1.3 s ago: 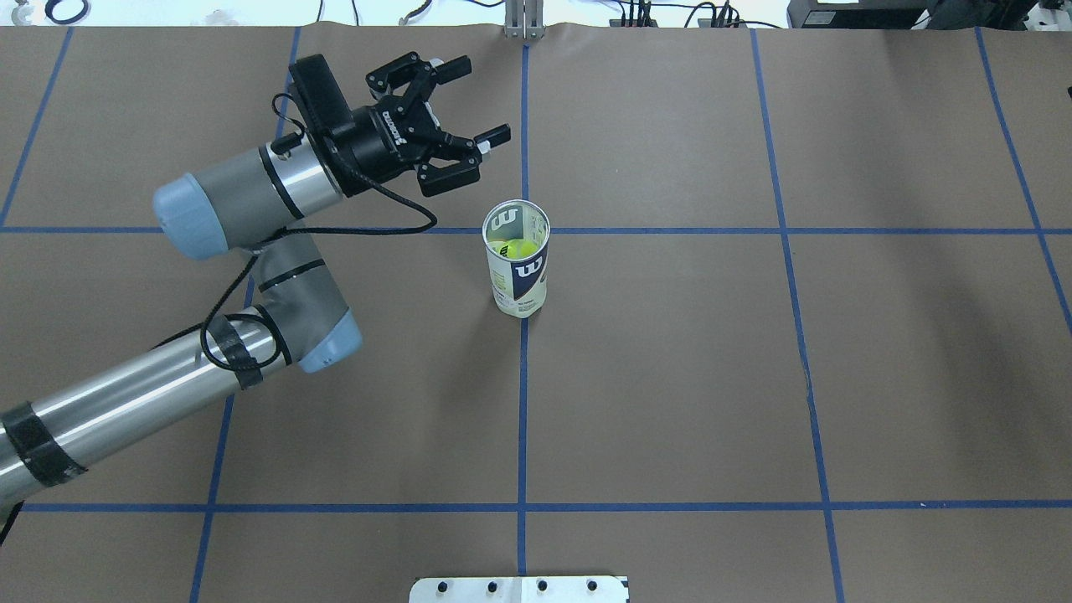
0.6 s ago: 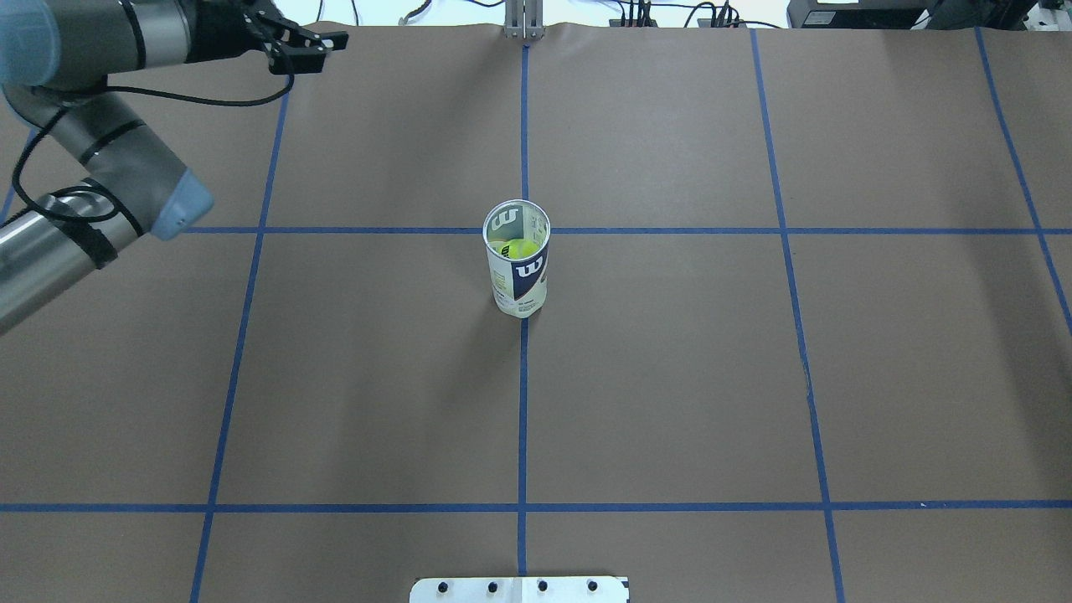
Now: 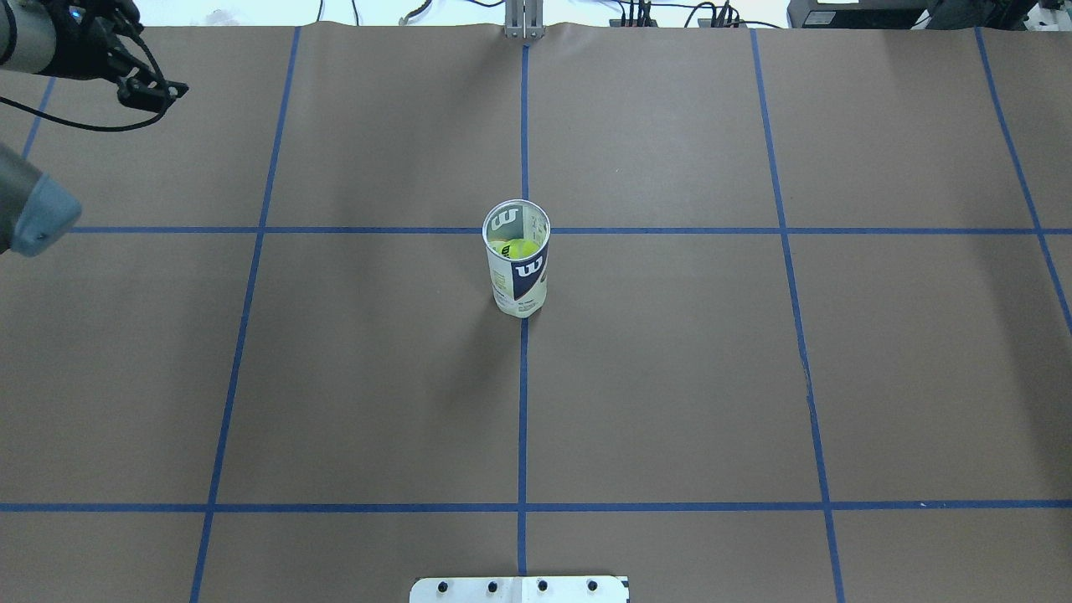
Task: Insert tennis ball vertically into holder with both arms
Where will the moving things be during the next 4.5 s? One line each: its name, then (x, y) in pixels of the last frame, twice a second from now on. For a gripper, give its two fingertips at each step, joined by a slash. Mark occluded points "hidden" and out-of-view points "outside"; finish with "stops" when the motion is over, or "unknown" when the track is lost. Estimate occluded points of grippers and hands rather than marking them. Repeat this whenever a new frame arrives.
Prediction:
robot's left gripper: (141, 35)/(183, 91) (24, 96)/(68, 149) outside outside outside outside outside outside outside outside

